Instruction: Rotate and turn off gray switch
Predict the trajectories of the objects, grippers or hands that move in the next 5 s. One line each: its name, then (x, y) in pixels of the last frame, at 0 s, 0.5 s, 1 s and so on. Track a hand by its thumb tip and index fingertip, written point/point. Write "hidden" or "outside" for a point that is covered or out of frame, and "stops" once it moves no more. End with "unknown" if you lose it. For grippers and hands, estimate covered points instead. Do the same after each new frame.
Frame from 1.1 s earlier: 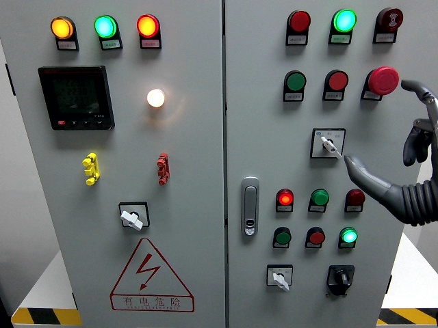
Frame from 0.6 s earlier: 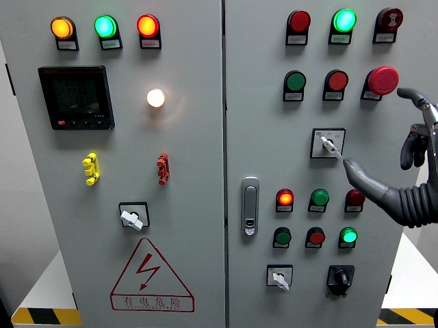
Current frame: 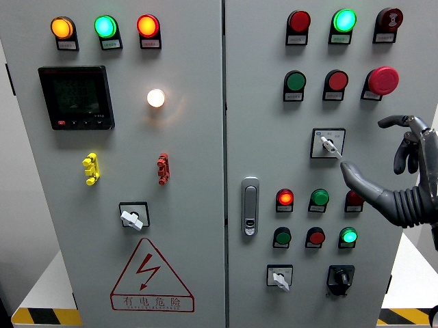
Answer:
gray robot hand: (343, 164)/(379, 124) (343, 167)/(375, 139) (337, 166)/(367, 144) (329, 165)/(359, 148) (324, 163)/(352, 149) (316, 164)/(346, 150) (308, 165)/(337, 150) (306, 164)/(336, 150) (307, 161)/(336, 150) (309, 158)/(336, 150) (314, 152)/(335, 150)

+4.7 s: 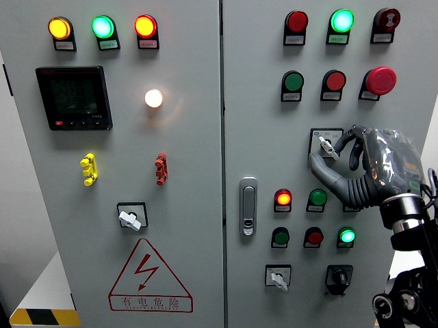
gray robot hand: (311, 155)/(335, 150) (316, 150)/(334, 150) (318, 148)/(336, 151) (319, 147)/(337, 152) (320, 146)/(336, 151) (321, 144)/(337, 151) (321, 144)/(337, 151) (322, 143)/(337, 151) (327, 141)/(339, 154) (332, 137)/(343, 153) (355, 138)/(358, 146)

